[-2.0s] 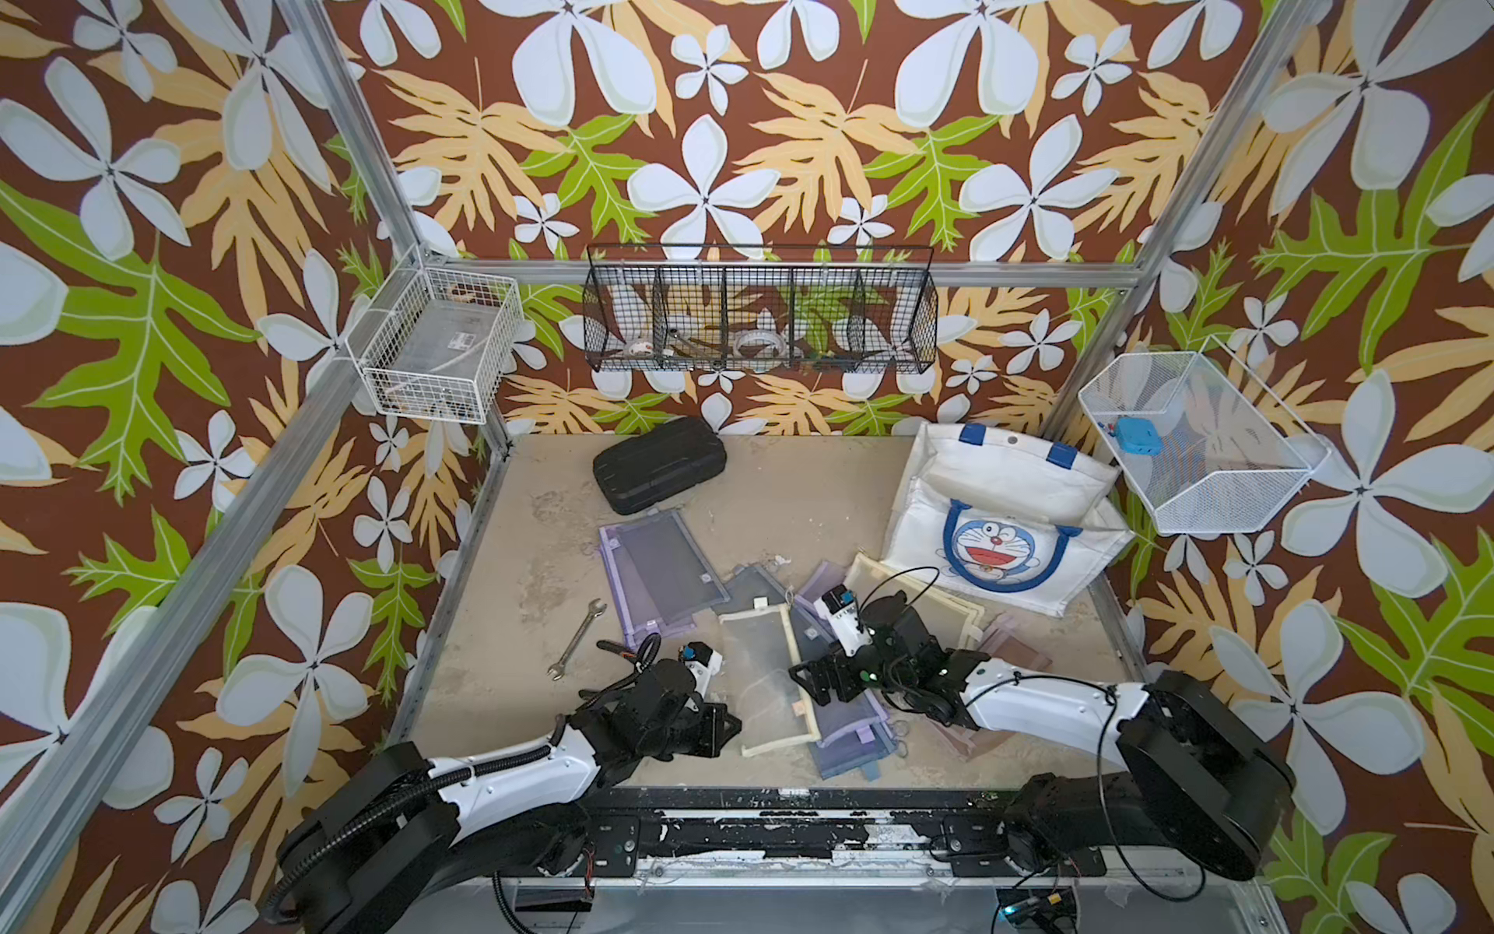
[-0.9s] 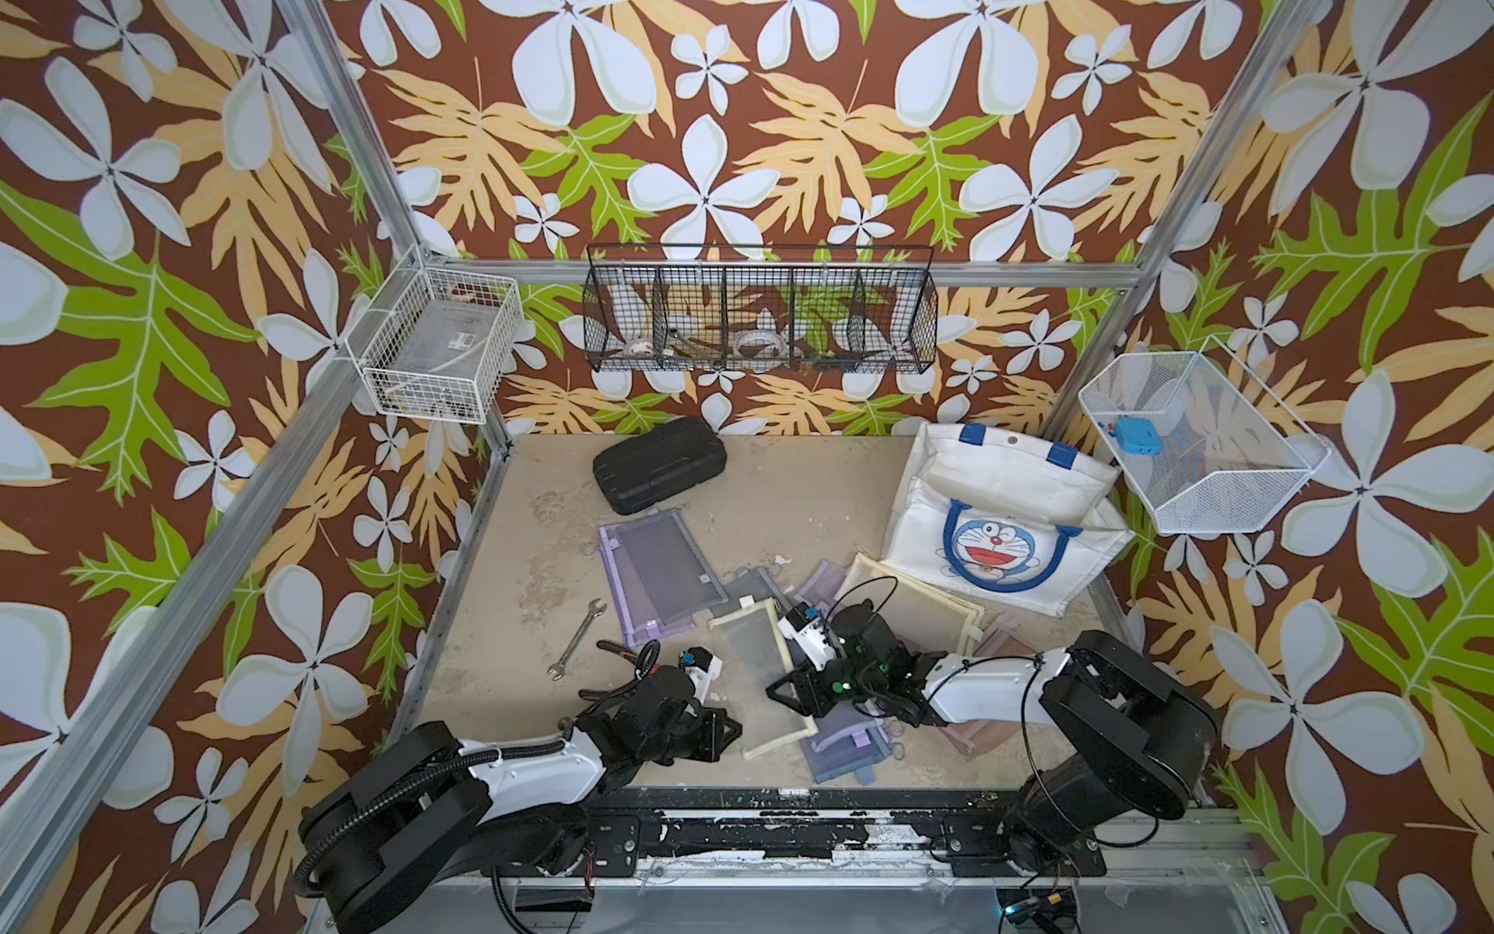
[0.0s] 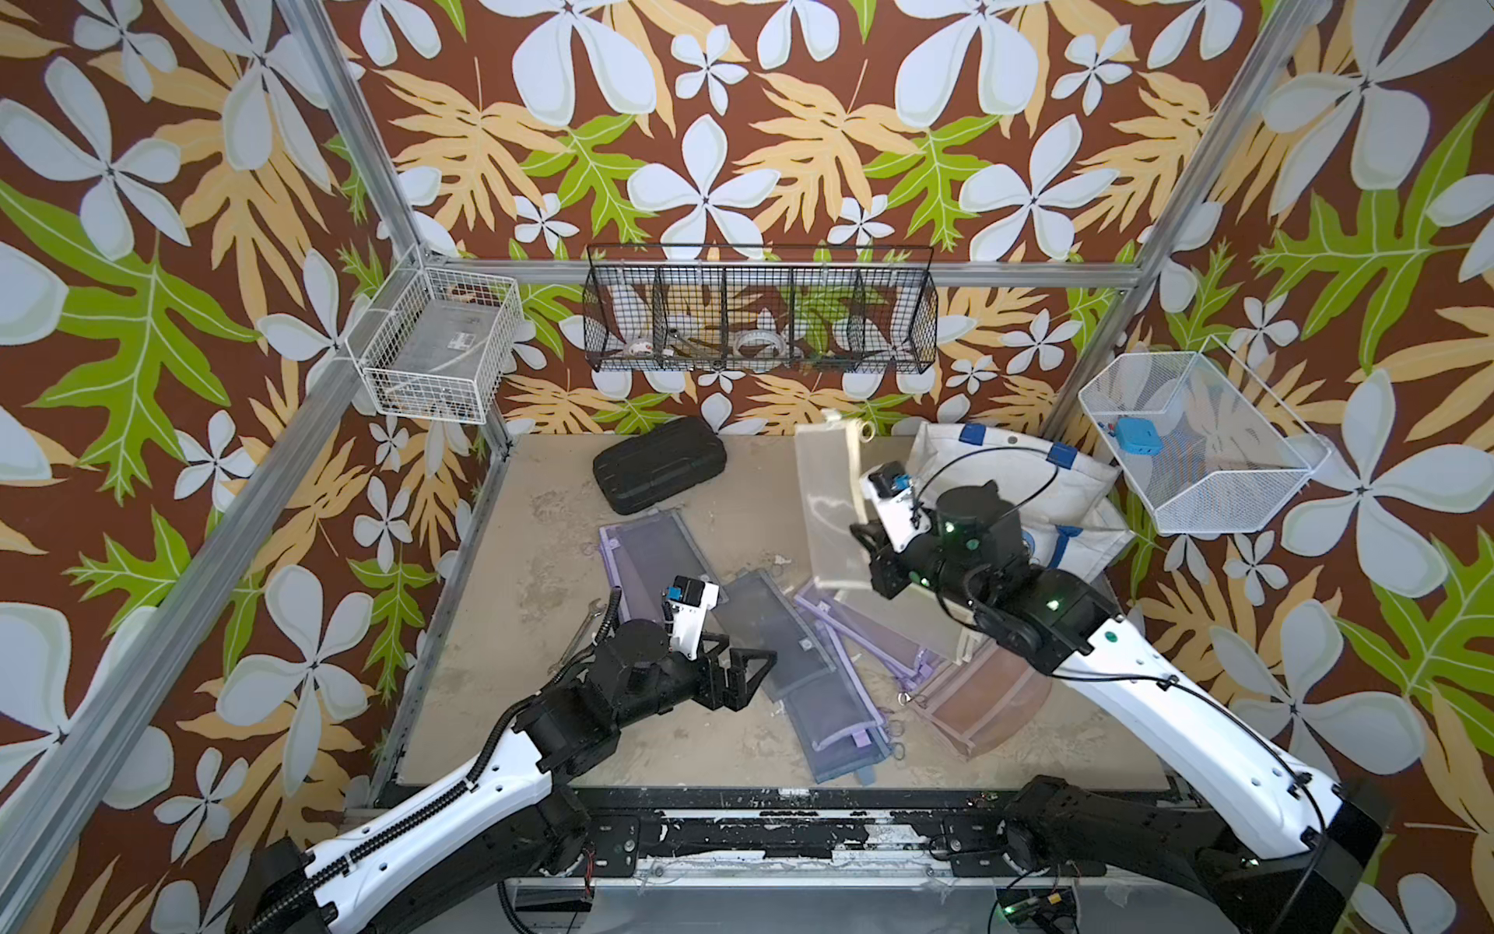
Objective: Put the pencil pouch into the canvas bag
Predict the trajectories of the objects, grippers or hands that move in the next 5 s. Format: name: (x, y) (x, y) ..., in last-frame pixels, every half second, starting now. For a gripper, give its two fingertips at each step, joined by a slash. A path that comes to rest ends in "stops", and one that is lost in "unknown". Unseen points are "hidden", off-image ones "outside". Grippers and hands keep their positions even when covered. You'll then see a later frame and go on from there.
cream mesh pouch: (836, 502) (938, 404) (969, 448) (970, 467) (971, 486) (978, 495) stops
robot's left gripper: (731, 641)/(775, 658) (743, 639)/(786, 660) (764, 641)/(797, 670) (768, 641)/(797, 672) (769, 641)/(799, 671) (769, 642)/(799, 671) (758, 638)/(792, 659) (764, 634)/(798, 653) (758, 620)/(792, 640) (756, 624)/(791, 643) (729, 664)/(764, 670)
robot's right gripper: (850, 530)/(852, 528) (977, 430)/(979, 428) (1029, 466)/(1031, 464) (1035, 491)/(1037, 489) (1032, 507)/(1037, 502) (1020, 492)/(1076, 444) (1010, 474)/(1081, 439) (971, 541)/(1026, 525) (1020, 520)/(1072, 519) (1043, 485)/(1095, 485) (877, 547)/(932, 516)

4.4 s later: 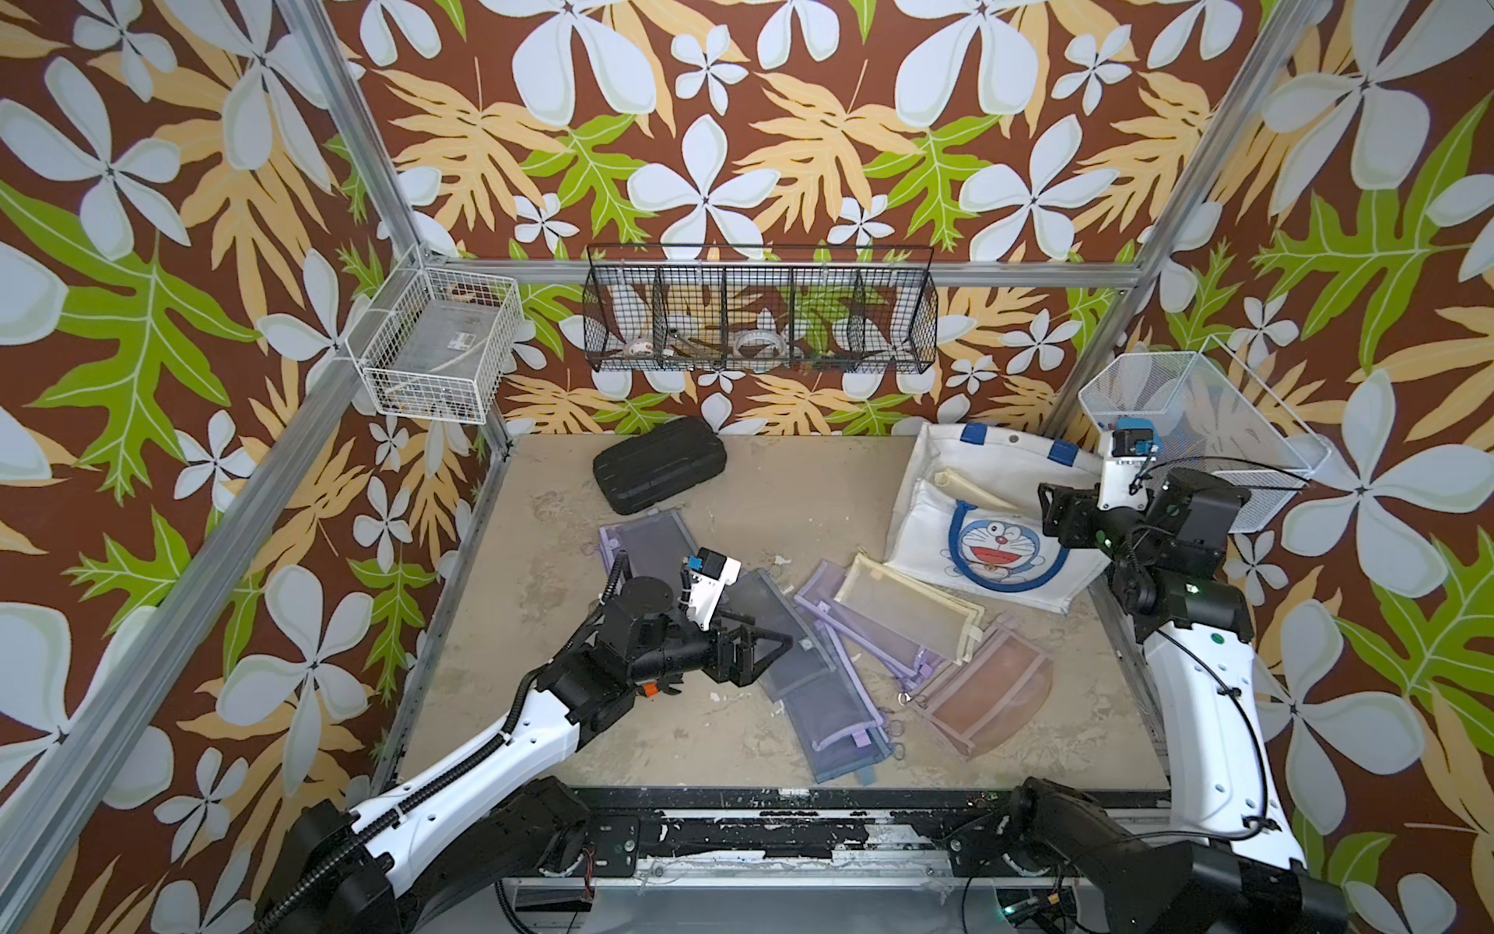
blue-gray mesh pouch: (768, 630) (768, 630) (768, 630) (768, 630) (772, 635) (784, 623) (796, 601) (798, 607) (816, 574) (874, 504) (929, 443)
robot's left gripper: (755, 622)/(790, 642) (741, 645)/(777, 656) (727, 686)/(754, 677) (751, 676)/(763, 666) (756, 673)/(757, 672) (791, 625)/(792, 626) (781, 640)/(782, 642) (791, 664)/(791, 667) (787, 670)/(788, 673) (760, 608)/(793, 653) (751, 618)/(786, 649)
robot's right gripper: (1041, 487)/(1095, 488) (930, 511)/(989, 490) (797, 634)/(844, 600) (805, 634)/(854, 607) (814, 634)/(864, 605) (830, 611)/(870, 594) (843, 596)/(852, 590) (823, 608)/(823, 599) (825, 595)/(825, 594) (875, 516)/(876, 515) (943, 432)/(945, 430)

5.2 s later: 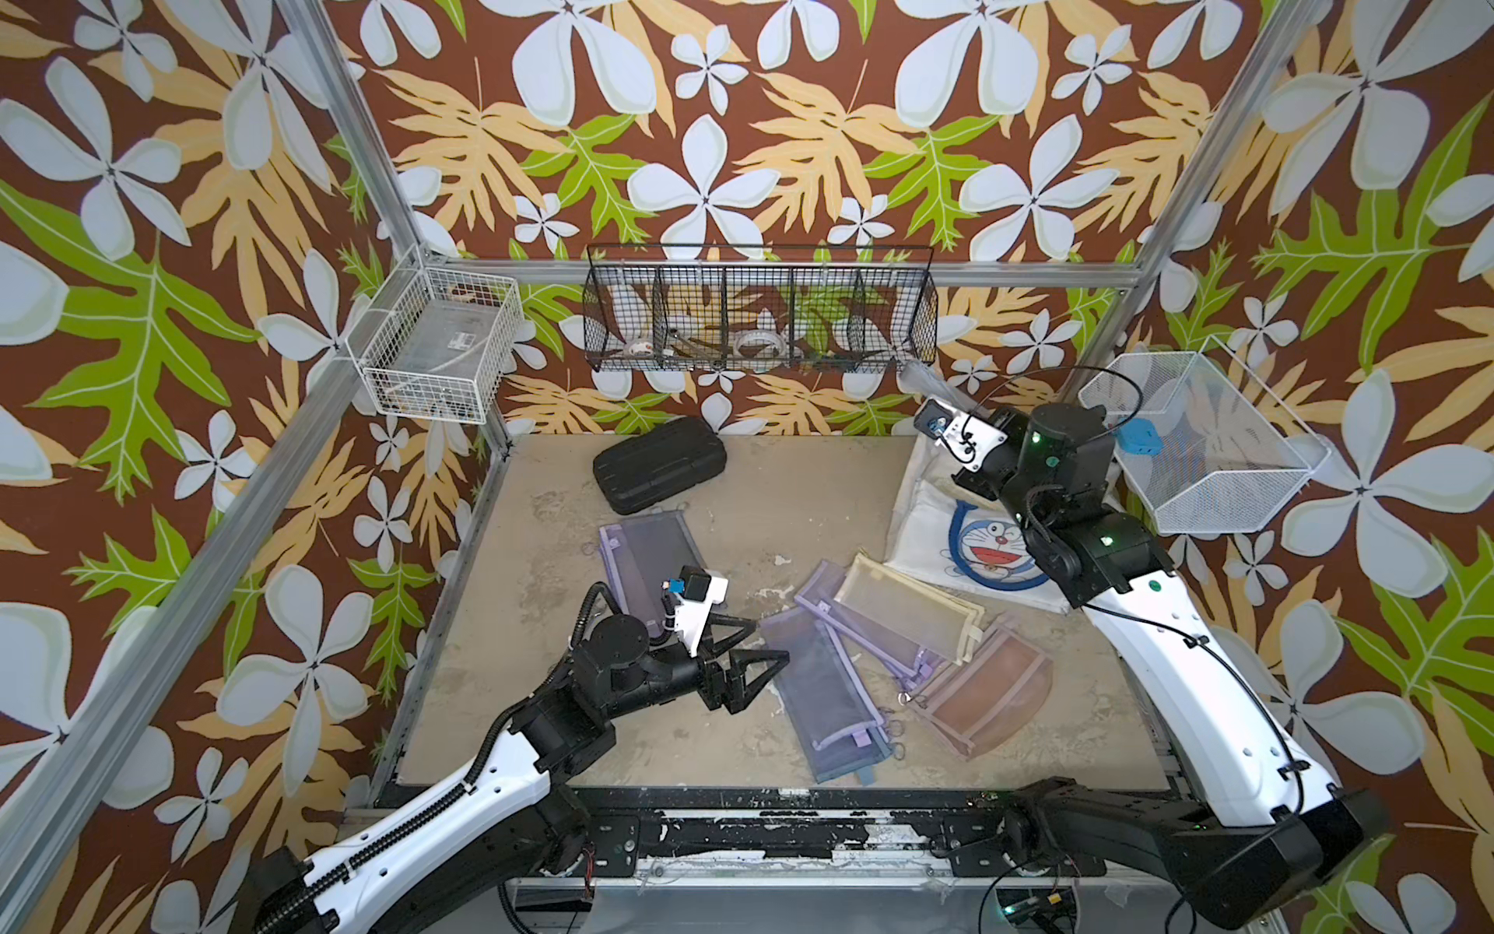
blue-gray mesh pouch: (950, 420) (964, 451) (978, 482) (982, 491) (985, 495) (985, 495) (985, 495) (985, 495) (985, 495) hidden hidden
gray mesh pouch: (668, 570) (668, 570) (668, 570) (668, 570) (668, 570) (668, 570) (687, 565) (707, 560) (726, 556) (772, 535) (817, 515)
robot's left gripper: (757, 626)/(788, 658) (764, 635)/(785, 671) (762, 638)/(782, 675) (755, 620)/(782, 649) (651, 592)/(685, 582) (642, 591)/(668, 575) (652, 583)/(663, 576) (671, 566)/(673, 565) (714, 569)/(716, 570) (753, 600)/(753, 602) (757, 591)/(760, 599)
robot's right gripper: (968, 417)/(970, 415) (1023, 448)/(1025, 446) (1007, 493)/(1014, 483) (1004, 478)/(1066, 429) (888, 498)/(952, 467) (797, 608)/(843, 575) (798, 601)/(845, 565) (822, 586)/(867, 564) (799, 586)/(823, 570) (795, 589)/(798, 574) (813, 567)/(813, 565)

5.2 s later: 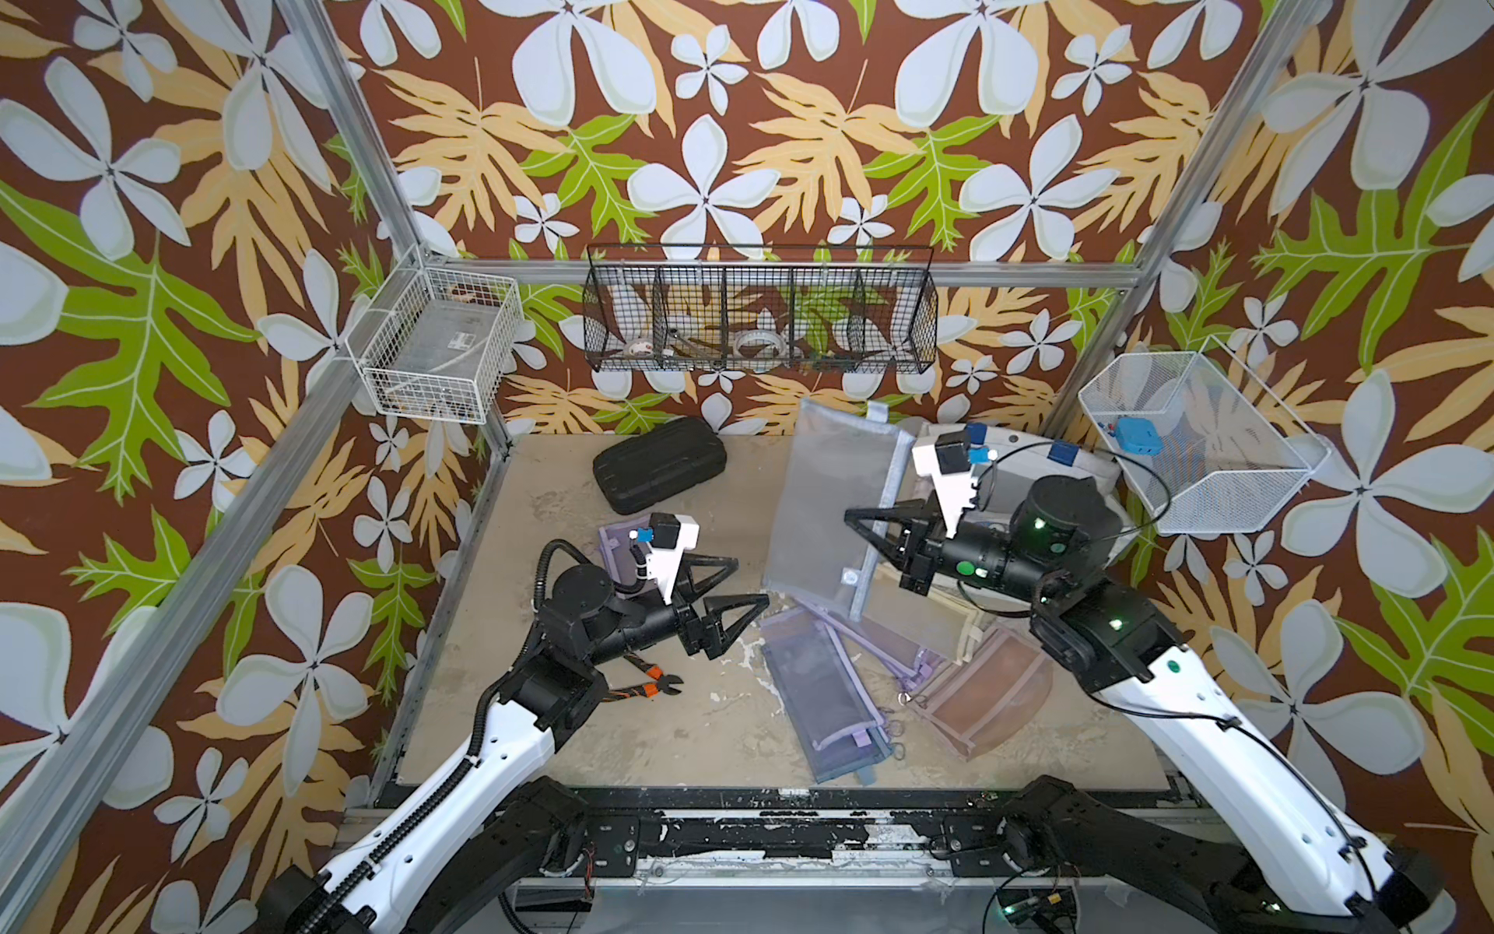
gray mesh pouch: (836, 507) (908, 480) (980, 453) (983, 476) (990, 486) (999, 483) (1008, 482) stops
purple mesh pouch: (647, 581) (647, 581) (647, 581) (647, 581) (647, 581) (647, 581) (647, 581) (647, 581) (647, 581) (654, 581) (701, 597)
purple mesh pouch: (647, 581) (647, 581) (647, 581) (647, 581) (647, 581) (647, 581) (647, 581) (647, 581) (647, 581) (654, 581) (701, 597)
robot's left gripper: (737, 563)/(766, 598) (715, 583)/(754, 599) (731, 604)/(756, 622) (738, 602)/(763, 629) (736, 604)/(765, 627) (737, 604)/(769, 622) (733, 600)/(767, 617) (691, 576)/(729, 576) (619, 581)/(656, 560) (621, 598)/(652, 586) (679, 616)/(682, 615)
robot's right gripper: (846, 515)/(847, 513) (970, 456)/(973, 454) (1009, 445)/(1011, 443) (1011, 465)/(1012, 462) (1012, 485)/(1021, 472) (1006, 461)/(1041, 423) (1002, 458)/(1030, 434) (923, 491)/(959, 469) (806, 585)/(838, 558) (797, 594)/(831, 566) (807, 601)/(842, 573)

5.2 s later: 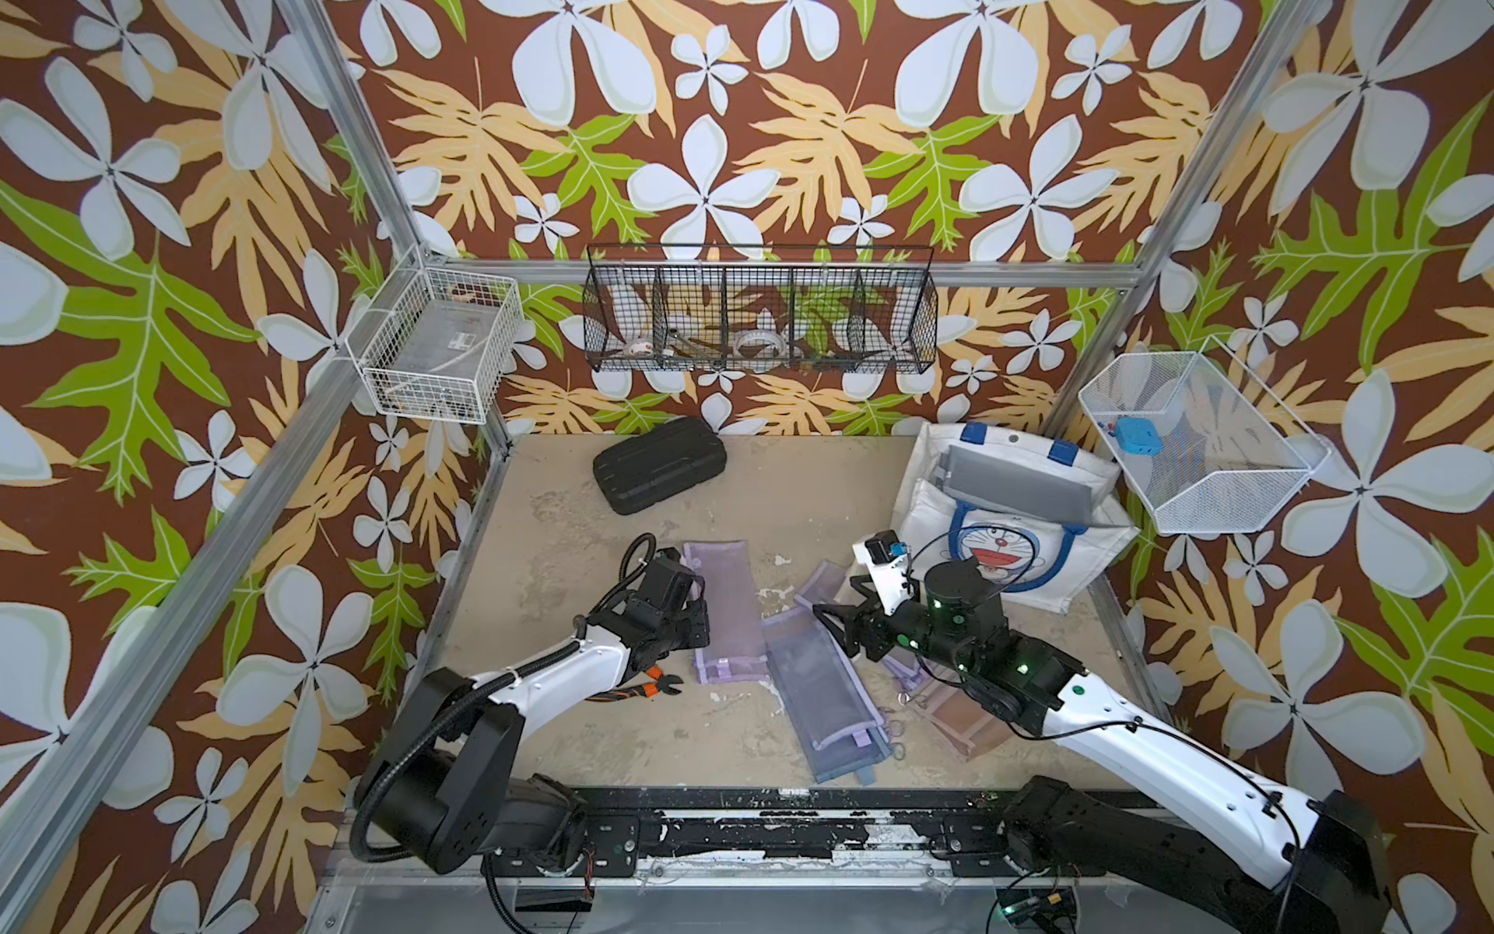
purple mesh pouch: (724, 609) (740, 591) (761, 583) (777, 583) (819, 532) (910, 425) (964, 439) (978, 463) (987, 477) (998, 482) (1001, 488)
purple mesh pouch: (724, 609) (740, 591) (761, 585) (775, 591) (780, 640) stops
robot's left gripper: (696, 621)/(698, 621) (711, 599)/(714, 599) (729, 595)/(731, 595) (737, 600)/(741, 601) (695, 587)/(740, 591) (708, 601)/(744, 603) stops
robot's right gripper: (814, 609)/(849, 582) (801, 617)/(839, 599) (788, 603)/(810, 596) (788, 592)/(791, 591) (826, 551)/(828, 550) (939, 447)/(942, 445) (1019, 443)/(1021, 440) (1035, 469)/(1037, 466) (1028, 494)/(1050, 472) (1032, 482)/(1070, 451) (1006, 440)/(1029, 427)

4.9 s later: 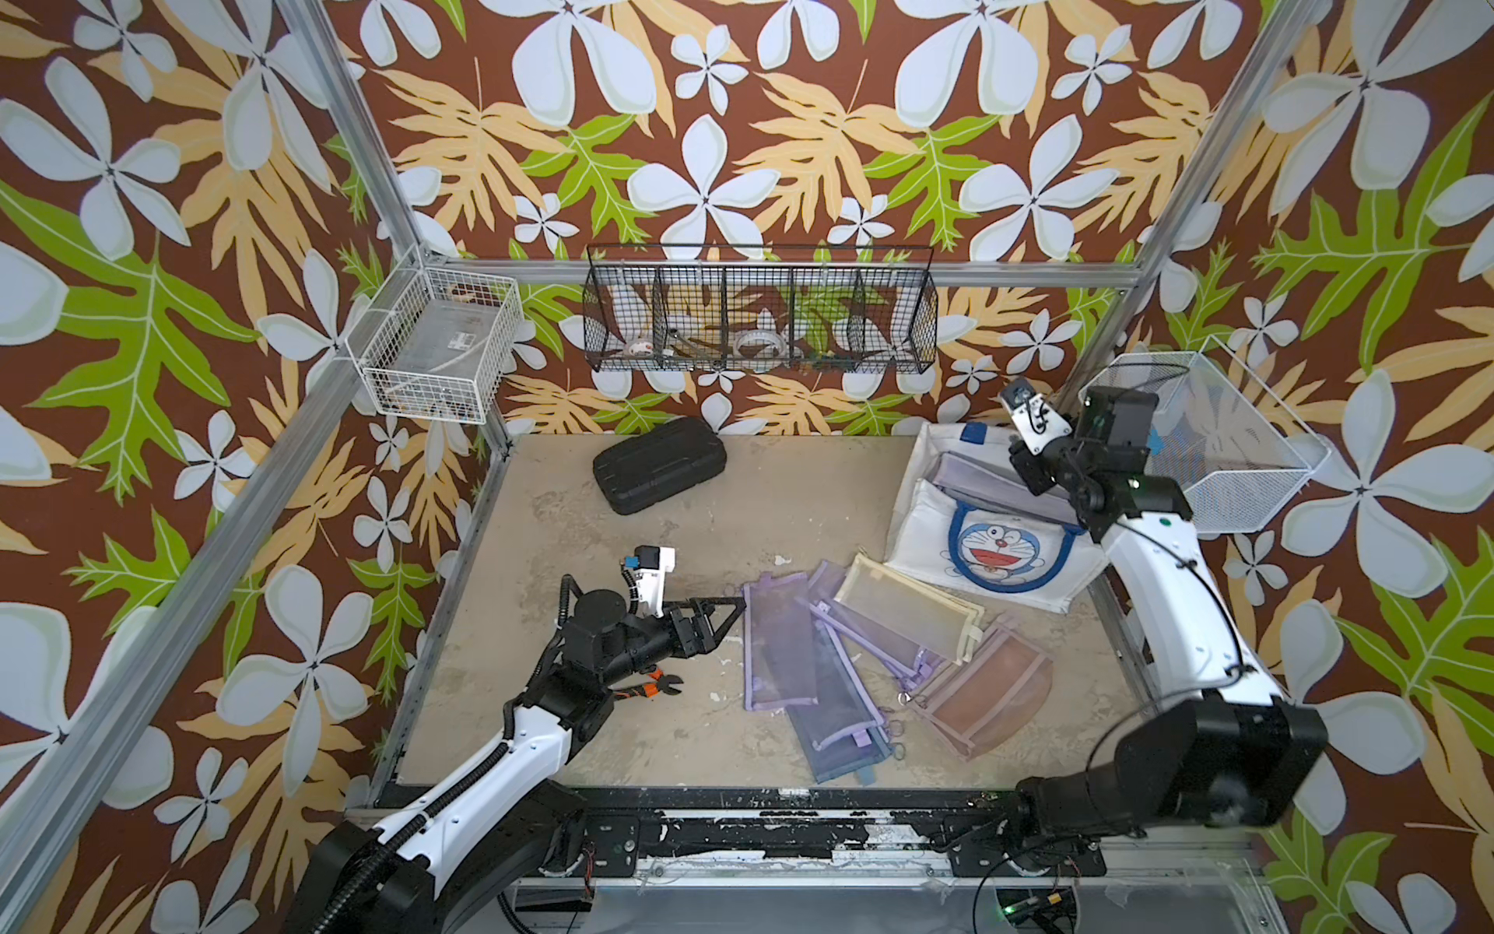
purple mesh pouch: (780, 640) (780, 640) (780, 640) (780, 640) (780, 640) (780, 640) (770, 642) (815, 544) (904, 424) (951, 441) (980, 458)
robot's left gripper: (714, 605)/(743, 603) (714, 608)/(744, 604) (707, 603)/(740, 599) (718, 621)/(755, 618) (719, 647)/(752, 644) (736, 655)/(760, 652) (747, 656)/(766, 653) (708, 594)/(729, 596) (719, 606)/(739, 609) stops
robot's right gripper: (1015, 443)/(1040, 427) (973, 494)/(994, 485) (989, 492)/(1015, 485) (906, 516)/(965, 493) (806, 647)/(848, 633) (784, 652)/(812, 643) (788, 648)/(789, 648) (813, 555)/(815, 554) (956, 444)/(958, 442) (1041, 454)/(1044, 453) (1042, 479)/(1045, 477)

